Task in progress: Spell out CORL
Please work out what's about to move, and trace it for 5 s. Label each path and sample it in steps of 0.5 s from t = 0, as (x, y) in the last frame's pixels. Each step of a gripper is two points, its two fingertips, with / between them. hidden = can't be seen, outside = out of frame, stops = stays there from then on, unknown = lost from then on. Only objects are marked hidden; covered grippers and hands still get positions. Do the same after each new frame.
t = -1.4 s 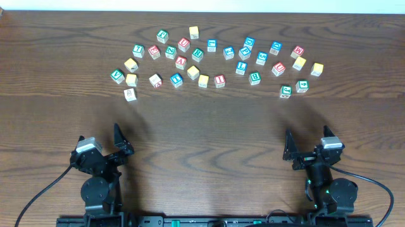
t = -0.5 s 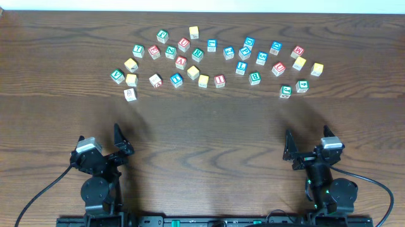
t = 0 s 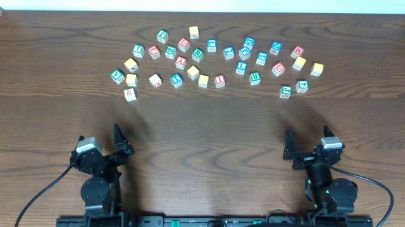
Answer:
robot's left gripper: (85, 138)/(116, 126) (85, 138)/(116, 126) (85, 138)/(116, 126) (85, 138)/(116, 126) (85, 138)/(116, 126) (87, 138)/(117, 126) (79, 110)/(113, 98) (72, 76)/(109, 64) (81, 71)/(117, 61) (101, 64)/(132, 55) (102, 67)/(133, 58)
robot's right gripper: (288, 130)/(322, 126) (288, 130)/(322, 126) (288, 130)/(322, 126) (288, 130)/(322, 126) (288, 130)/(322, 126) (290, 127)/(325, 123) (295, 122)/(332, 118) (294, 104)/(331, 98) (285, 71)/(317, 69) (280, 64)/(309, 65) (281, 60)/(310, 61)

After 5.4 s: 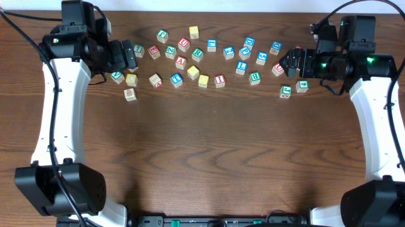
yellow letter C block: (132, 80) (132, 80) (132, 80) (132, 80) (132, 80) (132, 80) (133, 80) (134, 80) hidden hidden (160, 93)
robot's left gripper: (103, 68)/(134, 59) (114, 70)/(138, 64) (123, 78)/(142, 74) (124, 78)/(143, 74) (124, 74)/(143, 70) (124, 73)/(143, 69) (128, 81)/(143, 79) (130, 81)/(139, 79) (128, 75)/(136, 74) (129, 70)/(138, 69) (165, 97)/(173, 97)

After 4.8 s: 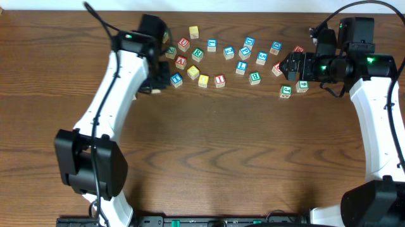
yellow letter C block: (155, 88) (168, 102) (181, 116) (186, 114) (187, 114) (186, 113) stops
robot's left gripper: (151, 87)/(159, 86) (172, 116)/(180, 116) (178, 118)/(186, 118) (182, 113)/(189, 114) (183, 114)/(190, 114) (184, 113)/(191, 113) (182, 112)/(190, 112) (182, 112)/(189, 113) (182, 112)/(189, 113) (183, 110)/(190, 111) (179, 110)/(195, 111)

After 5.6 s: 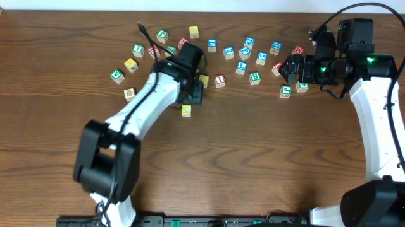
robot's left gripper: (179, 96)/(197, 97) (162, 67)/(182, 66) (157, 35)/(179, 33) (160, 33)/(181, 32) (165, 42)/(186, 41) (167, 46)/(187, 45) (181, 61)/(200, 62) (183, 75)/(201, 76) (183, 78)/(201, 79) (191, 78)/(208, 78) (194, 81)/(210, 81)

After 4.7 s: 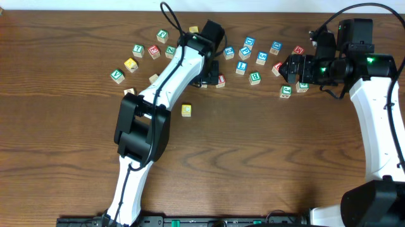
robot's left gripper: (194, 81)/(210, 80) (194, 83)/(210, 82) (195, 84)/(210, 83) (196, 85)/(210, 85) (195, 84)/(208, 84) (196, 84)/(206, 84) (196, 82)/(203, 82) (198, 86)/(206, 86) (204, 113)/(211, 113) (205, 117)/(212, 118) (199, 114)/(207, 113)

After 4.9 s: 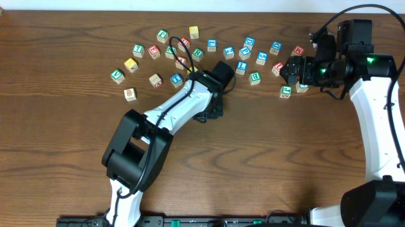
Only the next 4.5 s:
robot's left gripper: (200, 114)/(208, 114) (199, 114)/(207, 114) (196, 115)/(203, 114) (196, 115)/(203, 114) (197, 116)/(204, 114) (198, 117)/(205, 116) (199, 118)/(206, 117) (200, 120)/(207, 119) stops

